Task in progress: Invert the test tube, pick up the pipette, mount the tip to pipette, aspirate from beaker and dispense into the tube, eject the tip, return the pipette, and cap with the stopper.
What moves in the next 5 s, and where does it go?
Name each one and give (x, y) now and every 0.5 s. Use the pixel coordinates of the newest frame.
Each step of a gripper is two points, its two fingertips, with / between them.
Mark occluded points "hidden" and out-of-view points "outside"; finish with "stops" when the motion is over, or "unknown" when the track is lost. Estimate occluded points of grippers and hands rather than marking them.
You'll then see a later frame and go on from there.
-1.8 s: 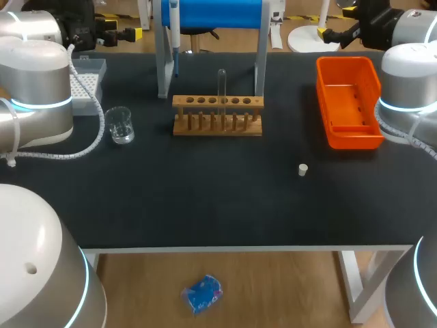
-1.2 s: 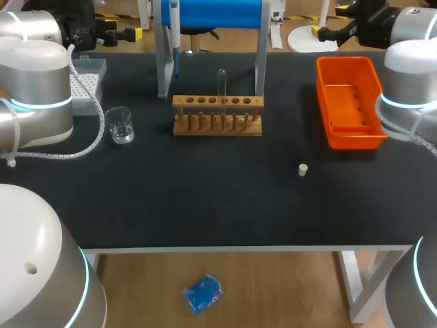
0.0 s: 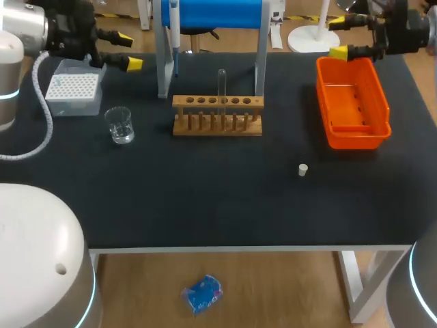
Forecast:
robot's left gripper: (133, 43)/(141, 61) (146, 59)/(152, 81) (154, 65)/(160, 86) (153, 65)/(160, 86) (153, 65)/(160, 86) (154, 65)/(160, 86) (159, 68)/(165, 90) stops
robot's right gripper: (327, 50)/(326, 27) (306, 78)/(302, 55) (286, 87)/(279, 63) (274, 90)/(268, 68) (248, 92)/(242, 71) (233, 93)/(226, 73) (224, 93)/(217, 73) (217, 93)/(210, 74) (213, 88)/(210, 80) (213, 87)/(211, 82) (213, 84)/(212, 79)

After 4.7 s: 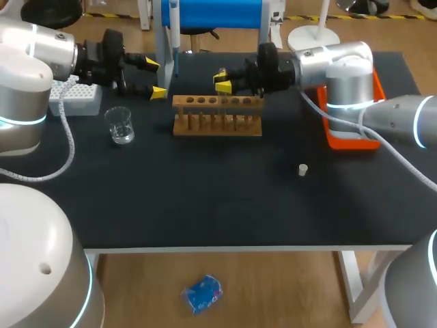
clear glass test tube: (222, 96) (222, 92) (223, 88) (223, 84) (223, 75) (233, 77) (242, 84) (241, 83) (241, 85) (242, 94) (235, 102)
robot's left gripper: (159, 68)/(165, 90) (159, 68)/(165, 90) (159, 68)/(165, 90) (159, 68)/(165, 90) (159, 68)/(165, 90) (162, 65)/(167, 89) (170, 61)/(172, 96) (182, 70)/(181, 109) (184, 81)/(181, 116) (202, 95)/(195, 124) (208, 97)/(206, 122)
robot's right gripper: (213, 86)/(212, 82) (214, 83)/(212, 78) (215, 78)/(213, 73) (214, 74)/(212, 69) (214, 65)/(212, 59) (223, 54)/(221, 50) (235, 56)/(232, 55) (233, 51)/(230, 53) (233, 51)/(231, 56) (230, 60)/(229, 67) (226, 74)/(225, 81)

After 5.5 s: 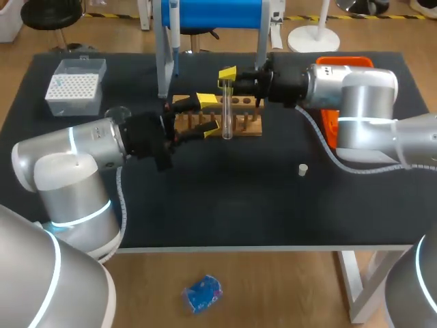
clear glass test tube: (227, 109) (227, 109) (221, 111) (221, 112) (221, 112) (218, 108) (213, 100) (209, 96) (214, 93) (221, 86) (227, 85)
robot's left gripper: (217, 102)/(219, 125) (220, 106)/(218, 129) (226, 107)/(221, 131) (227, 114)/(225, 126) (229, 118)/(228, 124) (227, 115)/(226, 122) (221, 104)/(221, 111) (219, 95)/(220, 103) (219, 86)/(220, 95) (232, 74)/(234, 82) (235, 73)/(236, 80)
robot's right gripper: (216, 75)/(216, 82) (216, 76)/(215, 83) (209, 79)/(209, 85) (209, 79)/(208, 86) (209, 80)/(208, 86) (211, 71)/(209, 90) (232, 65)/(230, 80) (247, 69)/(243, 73) (254, 81)/(254, 73) (269, 102)/(270, 81) (272, 111)/(268, 82)

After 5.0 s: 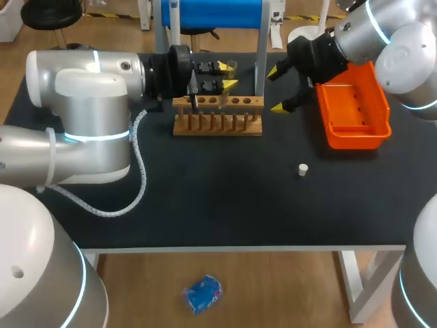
clear glass test tube: (227, 85) (227, 82) (227, 80) (227, 76) (227, 74) (225, 74) (224, 73) (224, 75) (225, 78) (225, 81) (225, 85)
robot's left gripper: (235, 73)/(236, 80) (236, 65)/(237, 73) (236, 62)/(238, 69) (235, 59)/(236, 66) (235, 58)/(236, 65) (233, 58)/(234, 64) (232, 58)/(233, 64) (231, 60)/(232, 66) (233, 62)/(234, 68) (232, 67)/(233, 73) (232, 71)/(233, 76)
robot's right gripper: (272, 111)/(268, 82) (274, 108)/(270, 81) (266, 111)/(263, 85) (261, 108)/(259, 83) stops

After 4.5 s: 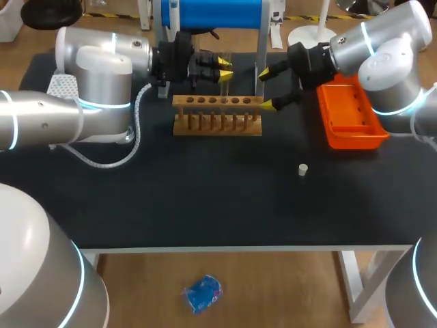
clear glass test tube: (225, 81) (225, 85) (225, 88) stops
robot's left gripper: (232, 67)/(233, 73) (232, 71)/(233, 76) (232, 76)/(233, 81) (231, 78)/(232, 83) (229, 76)/(231, 85) (217, 64)/(224, 87) (191, 60)/(202, 82) (173, 64)/(188, 85) (167, 62)/(184, 82) (135, 62)/(155, 80) (116, 65)/(138, 82)

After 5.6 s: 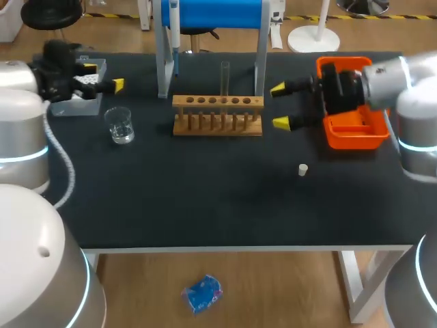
robot's left gripper: (98, 68)/(121, 81) (65, 77)/(88, 88) (54, 84)/(78, 94) (48, 85)/(73, 96) (47, 82)/(72, 92) (48, 79)/(73, 90) (46, 76)/(70, 86) (48, 74)/(67, 81) (50, 74)/(66, 80) (54, 75)/(65, 79) (54, 76)/(64, 80)
robot's right gripper: (271, 122)/(269, 96) (274, 148)/(267, 118) (271, 164)/(261, 134) stops

